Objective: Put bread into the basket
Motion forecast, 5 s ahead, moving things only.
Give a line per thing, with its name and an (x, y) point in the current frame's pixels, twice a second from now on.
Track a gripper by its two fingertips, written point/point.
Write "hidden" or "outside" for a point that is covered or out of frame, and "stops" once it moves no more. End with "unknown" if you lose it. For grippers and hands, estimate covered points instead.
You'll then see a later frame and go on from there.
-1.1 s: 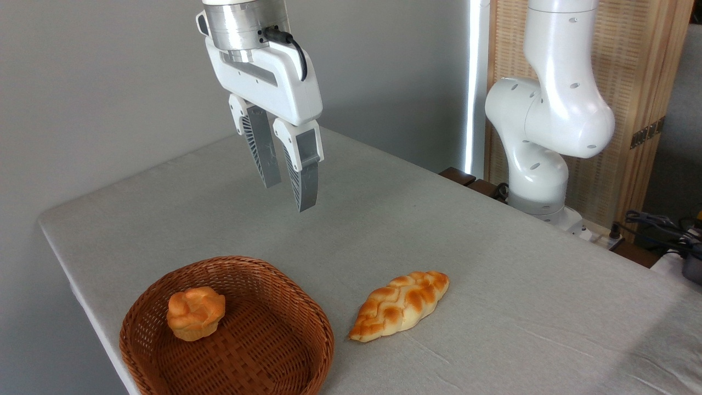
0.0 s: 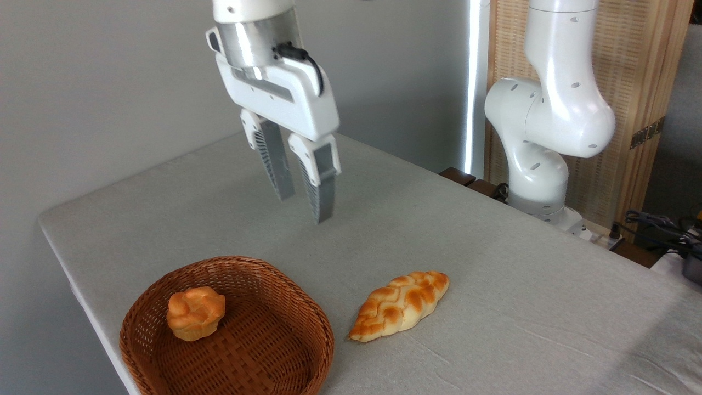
braided bread loaf: (400, 305) (400, 305) (400, 305) (403, 305) (405, 305) (407, 305) (405, 302) (364, 286) (272, 256) (223, 343) (218, 353)
robot gripper: (285, 199)/(322, 223) (356, 245)/(394, 268) (372, 276)/(407, 303) (382, 285)/(411, 313) (391, 294)/(415, 322) (398, 300)/(418, 328) (398, 300)/(415, 323) (363, 285)/(375, 303) (276, 256)/(283, 274) (226, 342)/(228, 363) (222, 351)/(222, 374)

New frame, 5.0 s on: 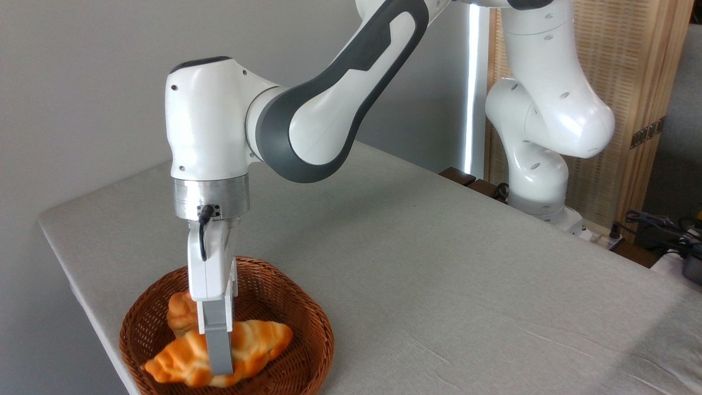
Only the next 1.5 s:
robot gripper: (222, 351)/(222, 374) (224, 335)/(223, 379) (222, 299)/(246, 329) (230, 248)/(268, 280)

